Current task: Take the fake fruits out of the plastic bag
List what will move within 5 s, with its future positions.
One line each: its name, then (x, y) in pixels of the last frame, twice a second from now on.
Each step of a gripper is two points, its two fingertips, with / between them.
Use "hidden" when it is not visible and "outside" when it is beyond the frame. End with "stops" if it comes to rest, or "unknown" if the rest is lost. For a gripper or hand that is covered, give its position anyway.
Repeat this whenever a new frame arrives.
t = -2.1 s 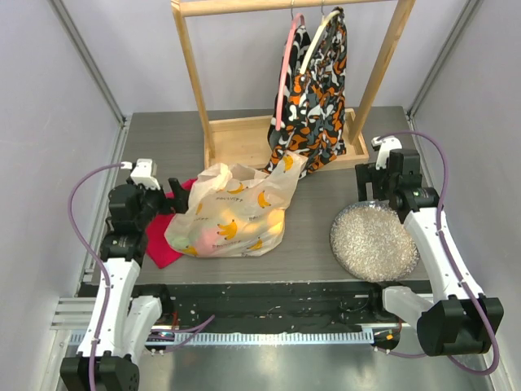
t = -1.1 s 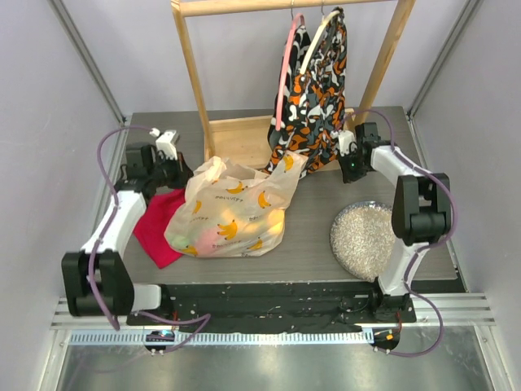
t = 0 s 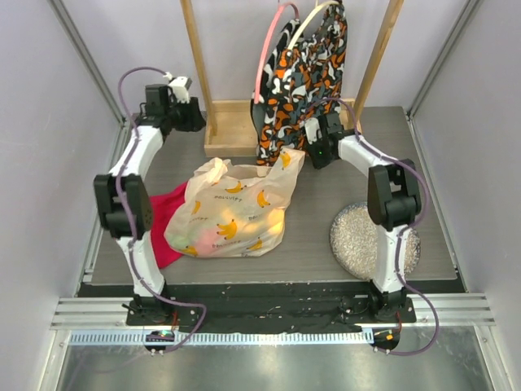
banana-print plastic bag: (233, 210) (228, 211) (215, 212) (184, 213) (182, 214) (182, 211) (187, 189) (203, 169) (210, 178) (211, 166) (215, 162)
red cloth: (161, 223) (160, 222) (155, 220) (143, 196) (142, 194) (140, 194) (136, 195) (135, 194) (137, 194) stops
red and green dragon fruit: (204, 240) (199, 239) (189, 237) (147, 224) hidden hidden (160, 215) (188, 203) (194, 204) (195, 198) hidden
orange camouflage garment on hanger: (303, 91) (303, 92) (303, 93) (300, 98) (300, 98) (300, 98) (305, 98) (313, 98) stops
zebra garment on pink hanger: (278, 77) (275, 77) (275, 77) (275, 77) (275, 77) (275, 77) (283, 80) (297, 87) (293, 90) (292, 90) (296, 92)
robot's left gripper: (193, 120)/(204, 121) (141, 196)/(168, 199) (139, 231)/(157, 233) (121, 177)/(144, 176) (114, 169)/(143, 178) (126, 182)/(147, 196) (138, 102)/(138, 102) (140, 114)/(162, 116) (171, 120)/(191, 122) (190, 110)/(190, 110) (189, 89)/(189, 89)
robot's right gripper: (317, 166)/(321, 163) (329, 178)/(346, 169) (323, 181)/(340, 174) (301, 155)/(317, 148) (252, 184)/(260, 167) (238, 193)/(244, 179) (220, 114)/(220, 114) (268, 137)/(268, 137) (274, 173)/(274, 173) (261, 154)/(261, 154) (258, 106)/(258, 106)

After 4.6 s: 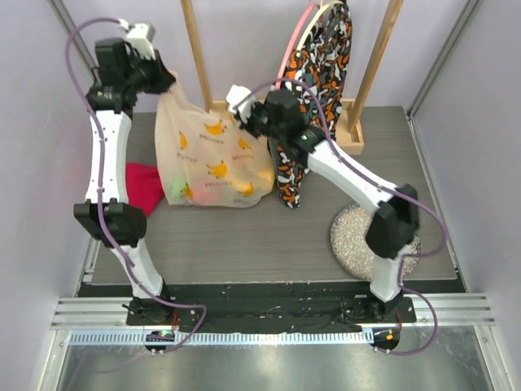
banana-print plastic bag: (212, 155) (216, 164) (227, 175) (230, 181) (223, 181) (224, 183) (225, 187) stops
yellow banana: hidden hidden hidden (227, 180) (227, 184) (227, 187) (228, 189) (226, 193) stops
red and green dragon fruit: (195, 193) hidden hidden (205, 179) (205, 179) (205, 181) (204, 182) stops
robot's left gripper: (176, 78)/(177, 78) (184, 123)/(184, 123) (188, 184)/(188, 184) (187, 174)/(187, 174) (182, 151)/(182, 151) (180, 153)/(180, 153) (178, 160)/(178, 160) (178, 159)/(178, 159) (180, 165)/(180, 165) (181, 171)/(181, 171) (181, 172)/(181, 172)
robot's right gripper: (239, 116)/(239, 116) (278, 133)/(278, 133) (292, 185)/(296, 156) (246, 132)/(247, 132) (218, 174)/(218, 174) (259, 214)/(259, 214) (227, 183)/(227, 183) (222, 231)/(222, 230) (227, 195)/(239, 182) (216, 182)/(225, 177) (218, 195)/(226, 191)

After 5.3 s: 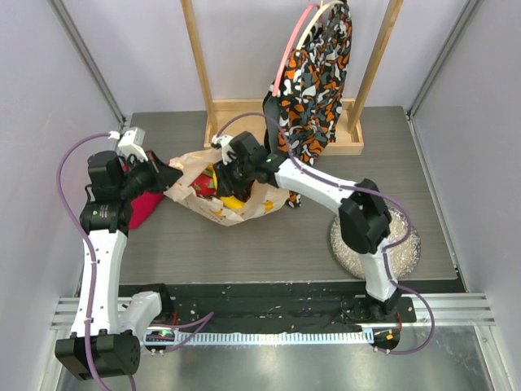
yellow banana: (225, 193) (250, 158) (349, 187) (373, 237) (360, 236) (345, 235) (346, 239) (347, 241) (348, 242) (348, 242) hidden
robot's left gripper: (181, 171)/(181, 171) (180, 169)/(180, 169) (181, 169)/(181, 169) (181, 168)/(181, 168) (180, 169)/(181, 169) (180, 169)/(180, 169) (180, 169)/(180, 169) (179, 176)/(179, 176) (175, 182)/(175, 182) (174, 194)/(174, 194) (179, 170)/(179, 170)
robot's right gripper: (220, 193)/(227, 187) (237, 153)/(243, 146) (348, 200)/(354, 190) (363, 240)/(366, 231) (341, 241)/(349, 236) (335, 226)/(346, 226) (330, 232)/(350, 235) (310, 158)/(327, 153) (247, 179)/(251, 173) (272, 203)/(276, 197) (234, 189)/(237, 185)

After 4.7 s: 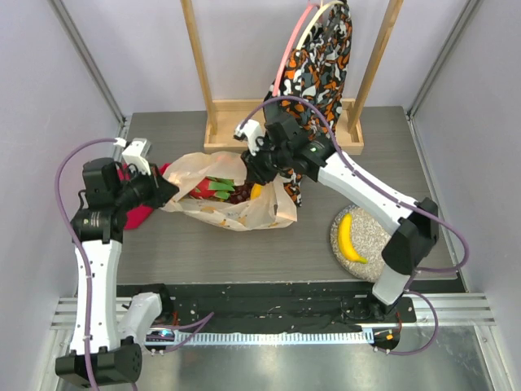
banana-print plastic bag: (230, 191) (224, 188) (218, 185) (217, 183) (217, 183) (217, 182) (217, 180) stops
round orange fruit: hidden hidden hidden hidden hidden (234, 173) (234, 172) (236, 173) (255, 177) (291, 183) (352, 215)
dark purple grapes: (241, 193) (240, 190) (240, 187) (240, 187) (240, 187) (240, 187) (241, 185) stops
orange camouflage garment on hanger: (313, 98) (313, 98) (313, 98) (313, 98) (313, 98) (313, 98) (313, 98) (313, 98) (323, 99) (346, 102) (329, 108)
zebra garment on pink hanger: (290, 90) (290, 90) (290, 90) (290, 90) (290, 90) (290, 90) (290, 90) (290, 90) (294, 91) (303, 94) (298, 98)
robot's left gripper: (177, 187)/(177, 187) (179, 158)/(179, 158) (182, 159)/(182, 159) (183, 161)/(183, 161) (184, 158)/(184, 157) (185, 161)/(185, 161) (184, 163)/(184, 163) (183, 165)/(183, 165) (184, 165)/(184, 165) stops
robot's right gripper: (247, 180)/(251, 175) (231, 188)/(234, 183) (216, 171)/(233, 156) (219, 158)/(223, 155) (230, 159)/(230, 158) (226, 182)/(235, 170) (222, 168)/(239, 161) (226, 169)/(236, 166) (237, 152)/(247, 147) (285, 180)/(291, 173) (344, 216)/(351, 204)

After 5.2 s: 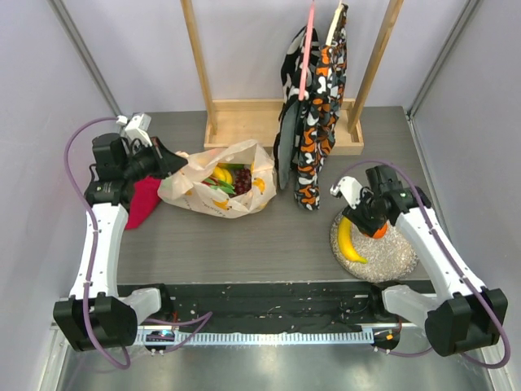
round orange fruit: (374, 227) (366, 223) hidden (363, 227) (363, 227) hidden hidden hidden hidden hidden hidden
robot's left gripper: (186, 160)/(186, 160) (186, 160)/(186, 160) (186, 161)/(186, 161) (187, 162)/(187, 162) (188, 169)/(188, 169) (188, 174)/(189, 174) (191, 180)/(191, 180) stops
robot's right gripper: (362, 229)/(370, 218) (357, 221)/(365, 211) (352, 224)/(366, 207) (334, 207)/(347, 180) (247, 190)/(250, 172) (243, 178)/(251, 168) (247, 171)/(262, 153) (256, 168)/(260, 163) (253, 189)/(255, 186) (253, 188)/(256, 183) (244, 189)/(246, 186)

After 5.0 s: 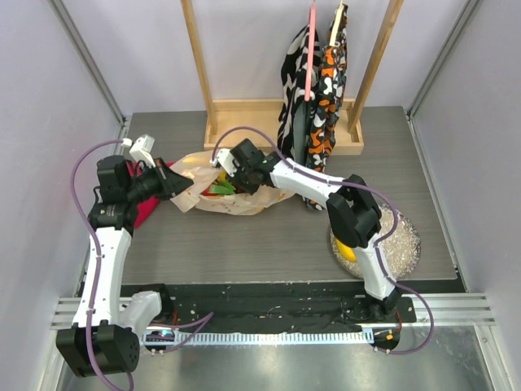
yellow ridged starfruit: hidden hidden (267, 195) (267, 195) (267, 195) (266, 197) (265, 202) (261, 193) (284, 164) (380, 208) (389, 212)
red and green dragon fruit: (214, 189) (221, 192) stops
robot's right gripper: (245, 189)/(247, 186) (274, 223)/(276, 219) (270, 179)/(275, 172) (270, 183)/(275, 177) (256, 176)/(262, 170) (257, 196)/(272, 184) (268, 204)/(279, 195) (258, 190)/(265, 182) (276, 163)/(284, 152) (388, 211)/(399, 203) (387, 212)/(394, 205)

